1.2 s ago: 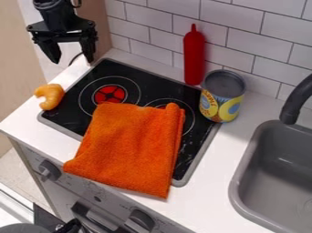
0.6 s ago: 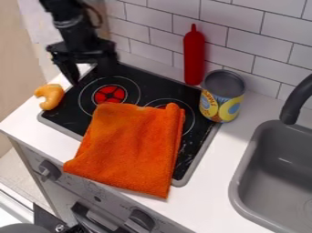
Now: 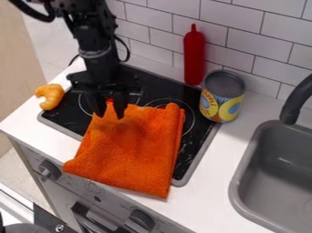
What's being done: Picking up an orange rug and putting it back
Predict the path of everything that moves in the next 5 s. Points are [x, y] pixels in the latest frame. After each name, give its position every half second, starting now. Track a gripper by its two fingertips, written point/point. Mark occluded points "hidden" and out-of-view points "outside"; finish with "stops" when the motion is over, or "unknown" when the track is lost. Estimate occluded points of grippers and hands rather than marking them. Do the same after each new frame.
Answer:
orange cloth: [132, 147] [132, 147] [132, 147] [132, 147] [132, 147] [134, 148] [138, 150] [144, 153] [162, 163] [169, 166] [169, 166]
black robot gripper: [100, 116]/[120, 118] [116, 126]/[122, 127] [126, 130]/[132, 130] [134, 132]/[140, 132] [129, 131]/[136, 131] [124, 132]/[131, 133] [130, 137]/[137, 138] [139, 143]/[145, 143] [156, 151]/[162, 152] [161, 144]/[167, 145] [154, 123]/[160, 124]

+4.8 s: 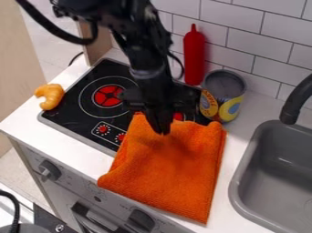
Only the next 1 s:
black robot gripper: [159, 133]/[166, 134] [145, 109]/[151, 109] [105, 89]/[112, 89]

